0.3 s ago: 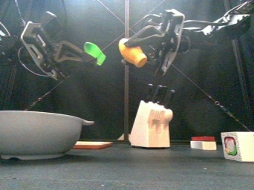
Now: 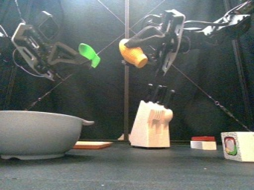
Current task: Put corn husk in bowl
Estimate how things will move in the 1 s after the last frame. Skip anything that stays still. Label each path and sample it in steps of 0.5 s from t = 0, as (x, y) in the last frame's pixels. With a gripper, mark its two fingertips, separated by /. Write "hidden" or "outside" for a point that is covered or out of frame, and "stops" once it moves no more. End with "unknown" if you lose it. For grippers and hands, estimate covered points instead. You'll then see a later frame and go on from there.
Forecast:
green toy corn husk: (89, 54) (52, 79) (43, 90)
left gripper: (91, 61)/(91, 66) (54, 88)/(52, 95) (43, 100)/(42, 106)

